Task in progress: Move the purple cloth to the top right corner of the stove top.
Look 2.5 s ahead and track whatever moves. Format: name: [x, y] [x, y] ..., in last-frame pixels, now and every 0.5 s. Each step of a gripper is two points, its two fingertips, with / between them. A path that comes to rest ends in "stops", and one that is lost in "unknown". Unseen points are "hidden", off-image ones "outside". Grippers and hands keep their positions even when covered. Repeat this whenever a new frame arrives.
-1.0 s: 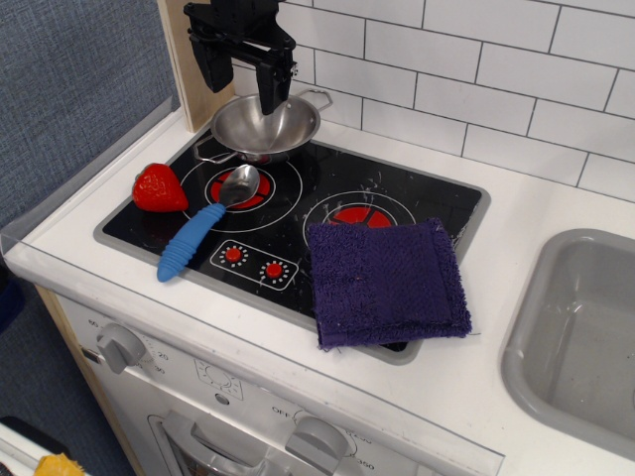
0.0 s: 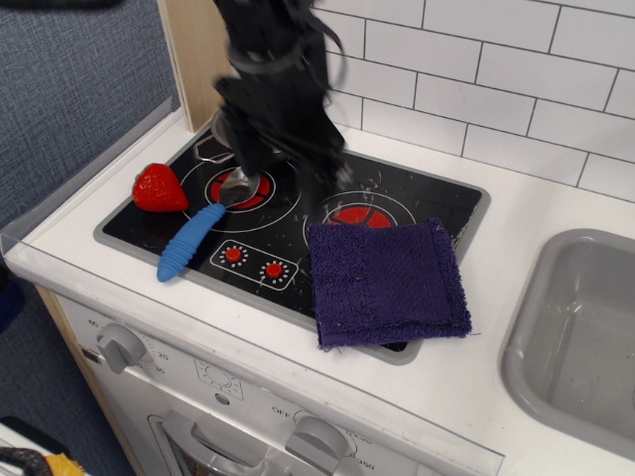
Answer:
purple cloth: [387, 284] [387, 284] [389, 268] [403, 237] [424, 211] [440, 190]
black robot gripper: [250, 176]/[315, 203] [322, 249]/[385, 295] [366, 269]/[428, 312] [387, 237]/[446, 272] [413, 208]/[469, 239] [434, 184]/[487, 213]

